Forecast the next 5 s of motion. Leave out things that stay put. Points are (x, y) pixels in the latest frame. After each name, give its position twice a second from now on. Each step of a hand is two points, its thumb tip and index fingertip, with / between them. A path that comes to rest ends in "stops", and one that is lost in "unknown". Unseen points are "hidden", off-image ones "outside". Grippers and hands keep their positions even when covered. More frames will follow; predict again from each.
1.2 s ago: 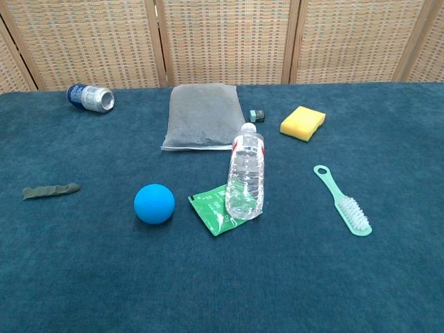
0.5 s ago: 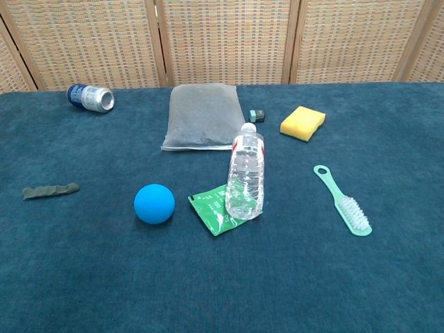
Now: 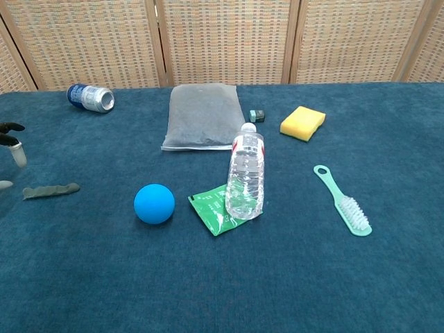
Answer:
dark green clay stick: (51, 191) (51, 191) (52, 191) (50, 192) (48, 191) (58, 166) (115, 121) (199, 87) (248, 88) (268, 87) (271, 85)
left hand: (12, 184)/(23, 165) (21, 195)/(31, 180) (30, 196)/(36, 185) (32, 197)/(36, 188) (34, 195)/(35, 188) (47, 172)/(46, 165) (107, 134)/(105, 124) (192, 108)/(188, 99) (239, 110)/(233, 103) (259, 109)/(252, 103) (262, 107)/(255, 100)
right hand: outside outside outside outside outside outside outside (421, 83)/(401, 42) (362, 85)/(337, 49) (309, 85)/(295, 60) (285, 83)/(275, 66)

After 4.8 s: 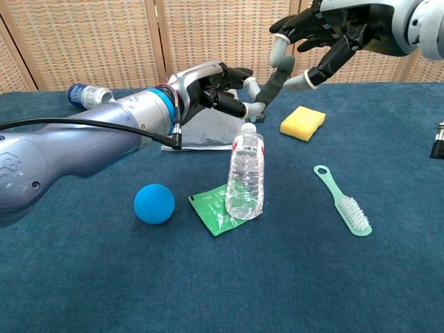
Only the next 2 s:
right hand: (284, 85)/(273, 65) (286, 81)/(277, 67) (283, 80)/(276, 71) (287, 73)/(280, 68) (291, 65)/(282, 63)

